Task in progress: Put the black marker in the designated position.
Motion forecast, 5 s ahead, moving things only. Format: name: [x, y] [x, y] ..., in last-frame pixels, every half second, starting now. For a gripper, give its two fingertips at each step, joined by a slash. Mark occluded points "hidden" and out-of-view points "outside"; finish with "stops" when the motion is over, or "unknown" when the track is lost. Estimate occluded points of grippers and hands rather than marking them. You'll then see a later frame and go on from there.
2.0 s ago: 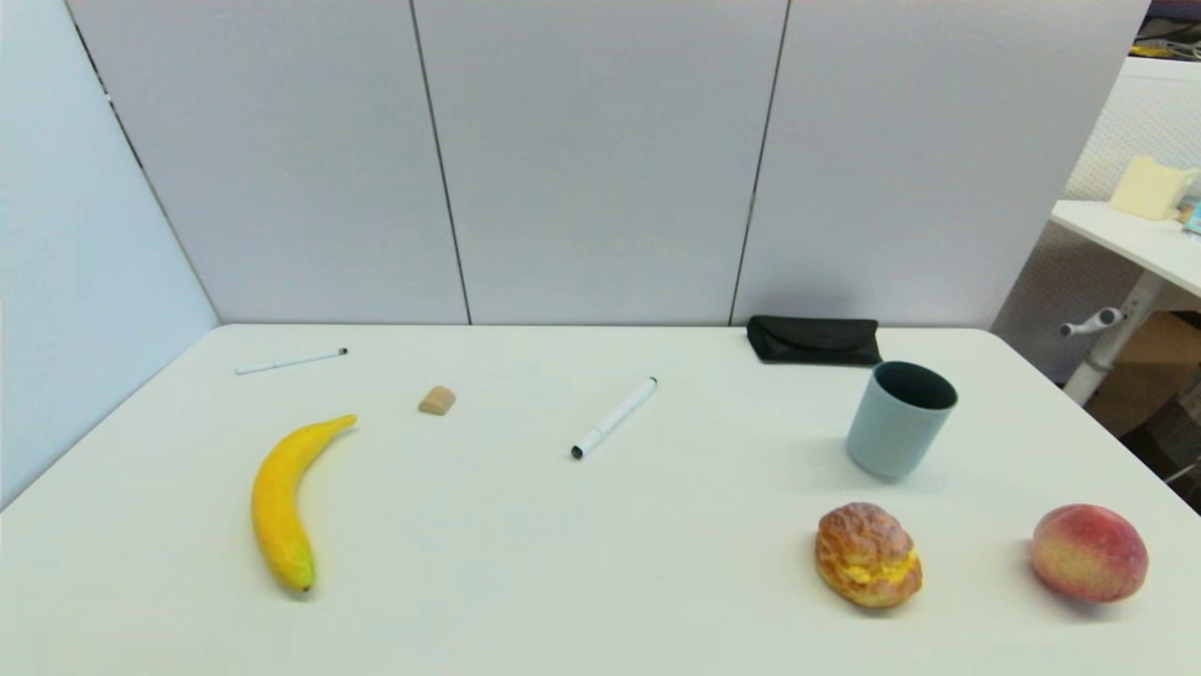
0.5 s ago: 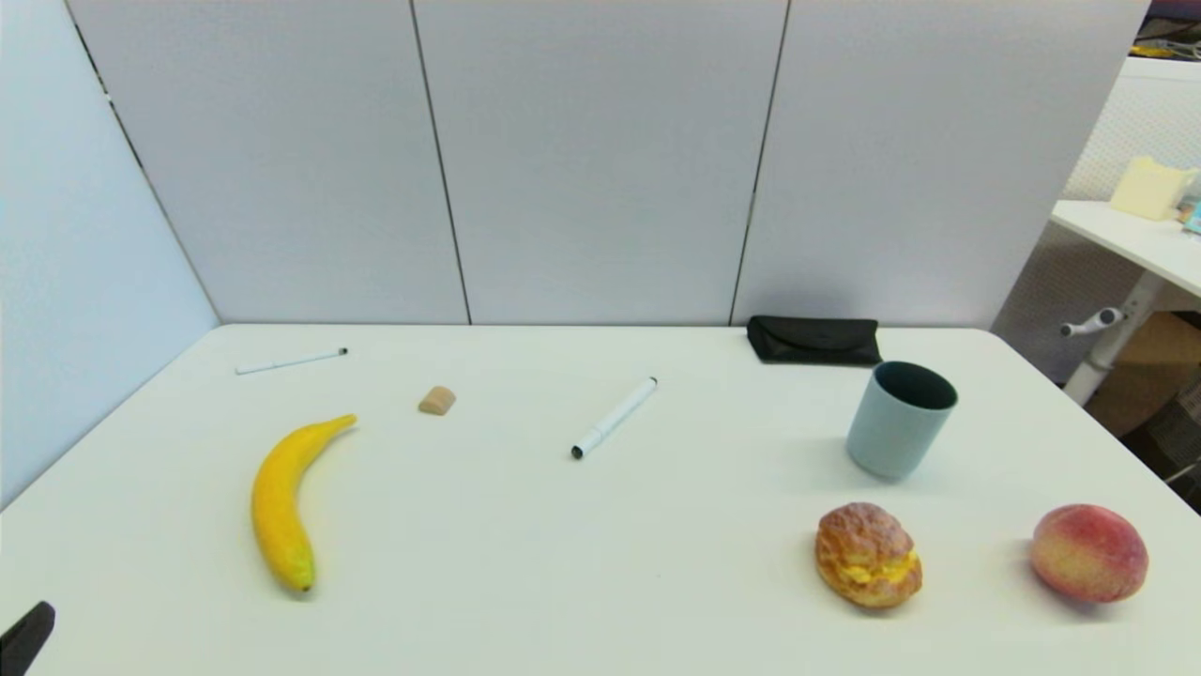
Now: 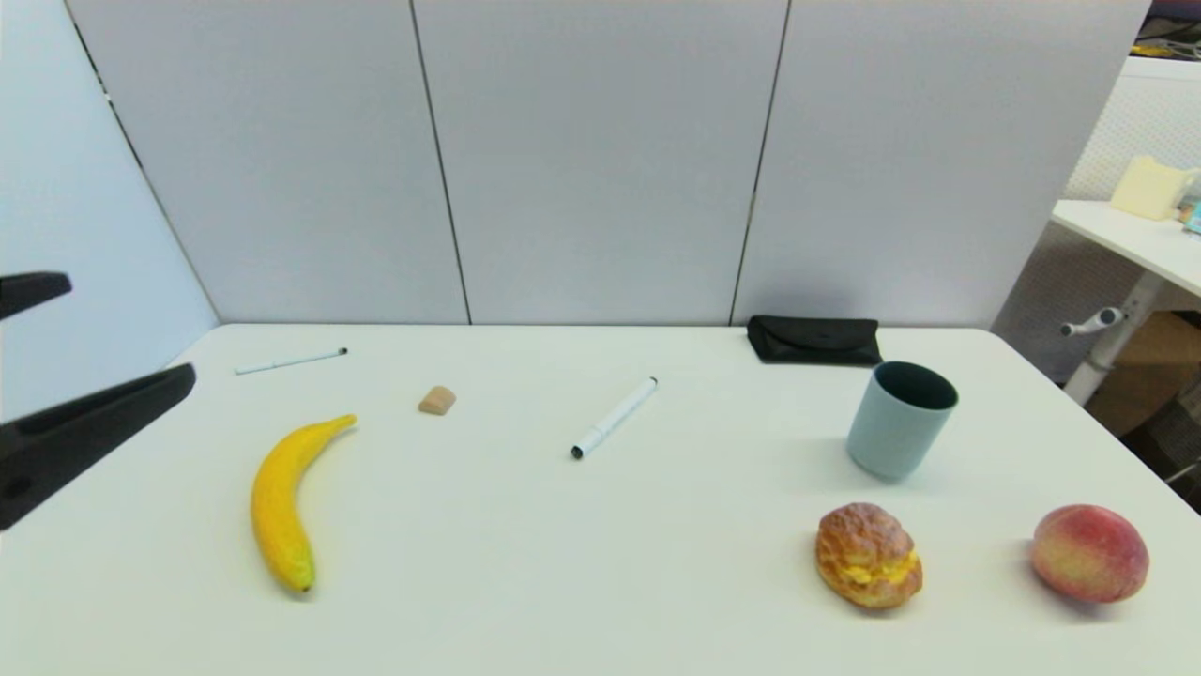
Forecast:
white marker with black ends: [616, 419] [616, 419] [616, 419] [616, 419] [616, 419] [616, 419] [616, 419] [616, 419] [611, 412] [613, 388] [616, 377]
robot's left gripper: [75, 274]/[198, 362] [411, 201]/[509, 285] [569, 280]/[646, 347] [577, 346]/[647, 400] [572, 378]/[639, 430] [579, 382]/[644, 433] [582, 390]/[645, 442] [592, 390]/[655, 441] [609, 405]/[636, 427] [613, 419]/[614, 420] [603, 389]/[605, 390]

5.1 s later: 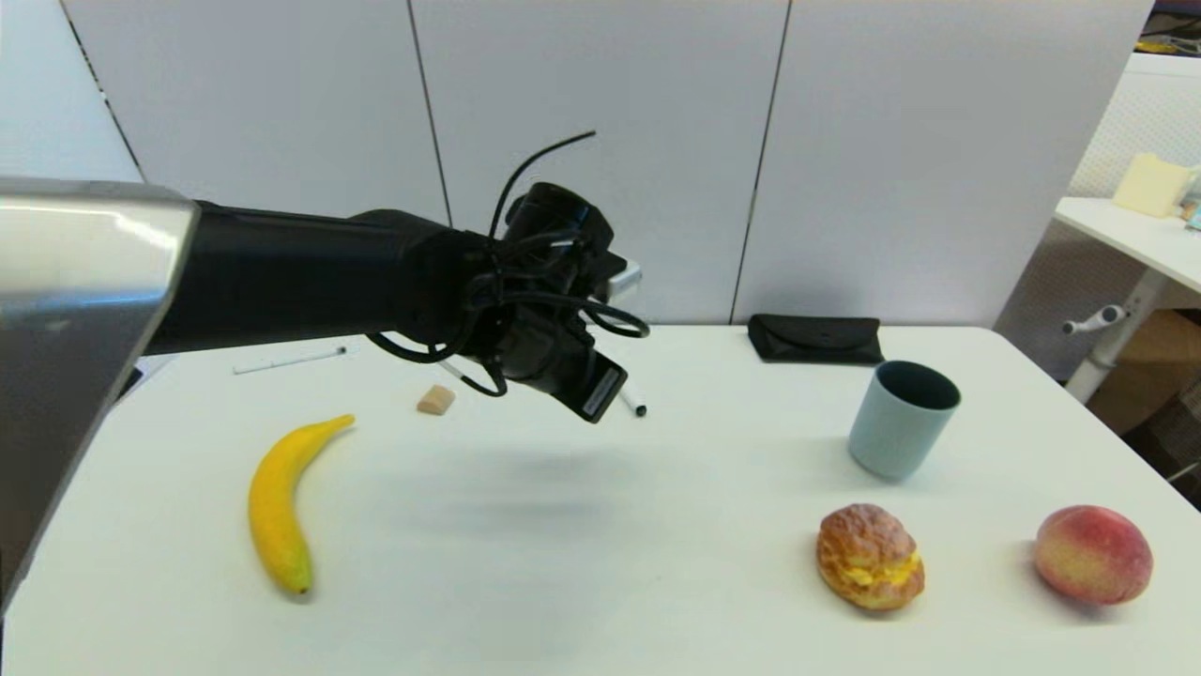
robot's left gripper: [596, 374]/[609, 383] [592, 330]/[643, 365] [635, 312]/[715, 319] [571, 358]/[649, 334] [576, 372]/[655, 350] [593, 371]/[674, 366] [599, 378]/[677, 377] [594, 381]/[670, 379] [591, 383]/[666, 382] [597, 385]/[660, 385] [621, 389]/[643, 390]

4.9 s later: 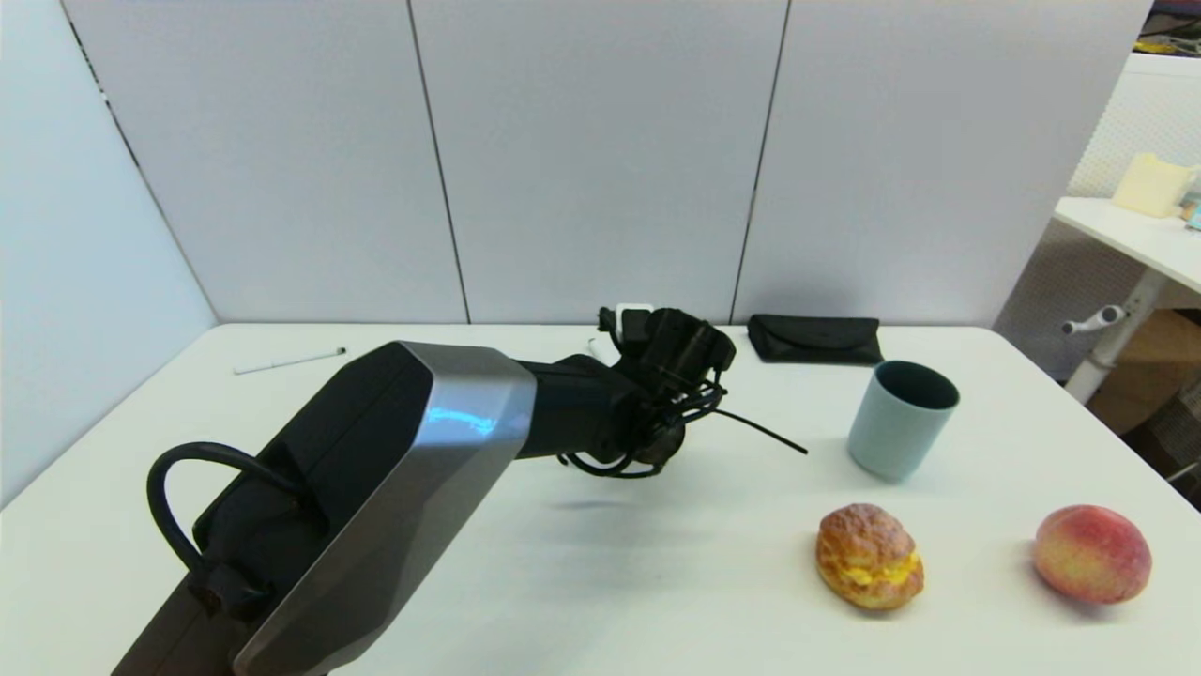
white marker with black ends: [616, 377] hidden hidden [444, 269] [17, 269] [67, 416] [130, 470] [159, 476] [191, 498] [158, 508] [110, 505]
robot's left gripper: [615, 388]/[646, 389] [626, 384]/[636, 385] [602, 339]/[613, 340] [438, 251]/[453, 252] [12, 281]/[34, 281] [50, 446]/[69, 444] [130, 494]/[146, 493] [156, 497]/[171, 496] [154, 489]/[175, 487] [122, 479]/[204, 474] outside/[128, 309]

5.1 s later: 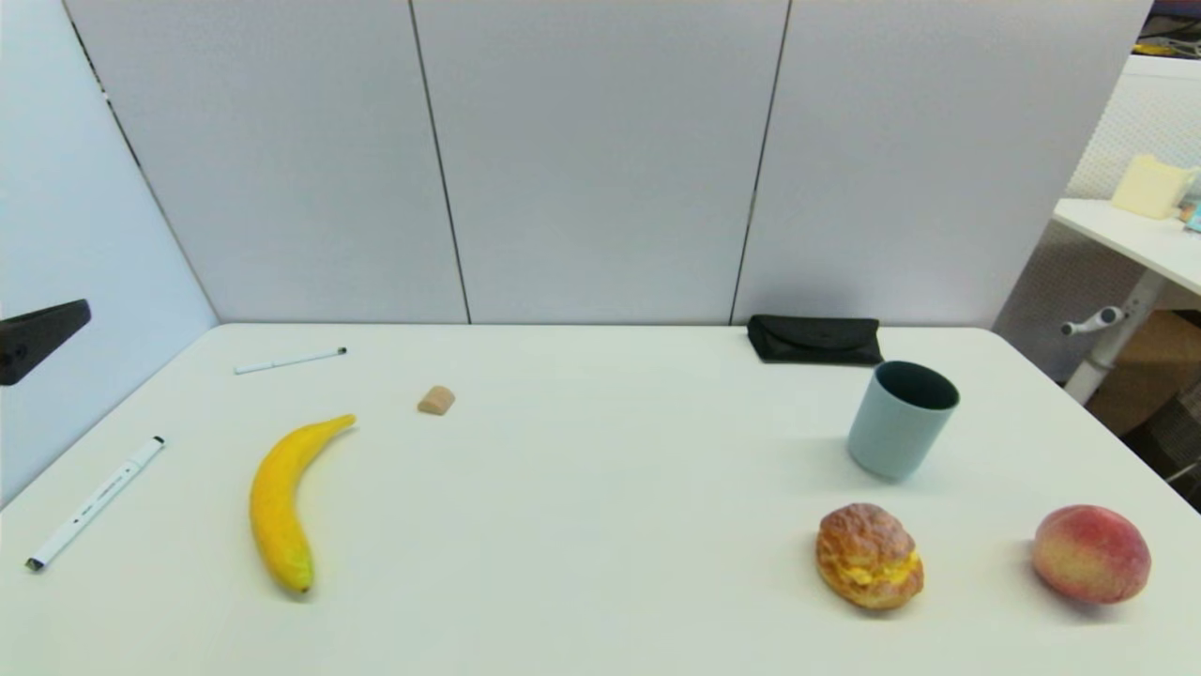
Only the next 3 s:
robot's left gripper: outside/[92, 305] outside/[56, 580] outside outside outside stops

